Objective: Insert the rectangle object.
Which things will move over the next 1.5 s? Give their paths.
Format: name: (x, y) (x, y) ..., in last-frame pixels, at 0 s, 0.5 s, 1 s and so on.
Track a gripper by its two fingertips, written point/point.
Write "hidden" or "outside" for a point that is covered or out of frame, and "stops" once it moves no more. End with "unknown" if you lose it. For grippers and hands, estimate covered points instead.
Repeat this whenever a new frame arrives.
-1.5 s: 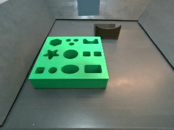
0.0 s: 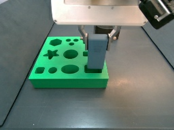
blue rectangular block: (97, 51) (95, 56) (94, 57) (93, 65)
robot gripper: (86, 50)/(108, 50) (84, 55)/(107, 56) (83, 57)/(105, 57) (83, 65)/(103, 65)

